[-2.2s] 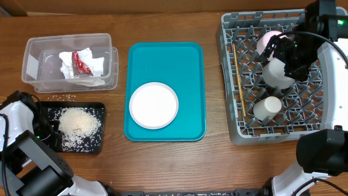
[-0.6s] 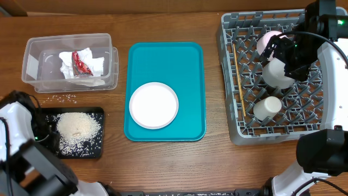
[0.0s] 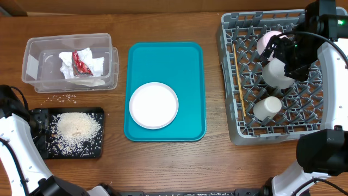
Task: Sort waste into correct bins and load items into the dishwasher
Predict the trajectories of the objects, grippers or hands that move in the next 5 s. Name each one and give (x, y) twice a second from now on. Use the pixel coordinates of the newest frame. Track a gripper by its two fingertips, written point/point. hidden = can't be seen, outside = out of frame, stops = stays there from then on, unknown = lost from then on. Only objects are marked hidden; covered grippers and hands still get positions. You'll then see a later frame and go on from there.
pale pink plate: (154, 106) (154, 106) (154, 106) (154, 106) (154, 106) (154, 106) (154, 104) (164, 93) (206, 65) (248, 37) (270, 23)
robot's right gripper: (260, 59)/(285, 73) (258, 50)/(281, 65) (196, 64)/(219, 65) (172, 89)/(196, 89) (175, 96)/(189, 97) (173, 102)/(180, 103) (177, 106)/(177, 106) (186, 92)/(186, 92) (253, 48)/(254, 48) (307, 30)/(307, 30) (295, 30)/(295, 30)

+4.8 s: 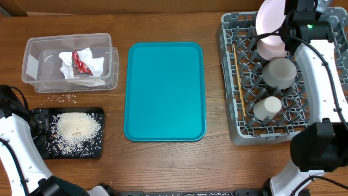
pale pink plate: (273, 21) (265, 27) (257, 33) (256, 35) stops
robot's right gripper: (305, 27)/(305, 27) (292, 32)/(292, 32) (284, 35)/(285, 35) (250, 36)/(280, 39) (266, 56)/(303, 65) (270, 101)/(304, 113) (265, 107)/(297, 119) (262, 112)/(295, 124) (278, 117)/(309, 131) (270, 112)/(296, 123) (264, 110)/(286, 117)

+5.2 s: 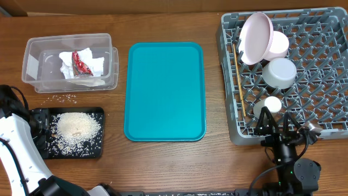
robot's left gripper: (44, 154)/(45, 125) (44, 155)/(45, 125) (44, 154)/(45, 125) (44, 154)/(45, 125) (44, 154)/(45, 125) (44, 154)/(45, 125) (44, 155)/(46, 126) (52, 130)/(64, 101) (100, 109)/(129, 101) (102, 109)/(131, 107) (108, 112)/(136, 115)
robot's right gripper: (264, 107)/(286, 112) (256, 107)/(280, 107) (254, 108)/(281, 106) (256, 110)/(285, 109) stops

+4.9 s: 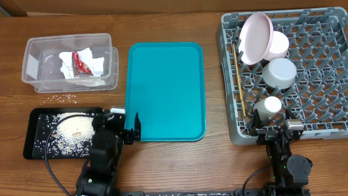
robot's left gripper: (108, 111)/(136, 114) (104, 117)/(132, 118) (93, 117)/(123, 115) stops

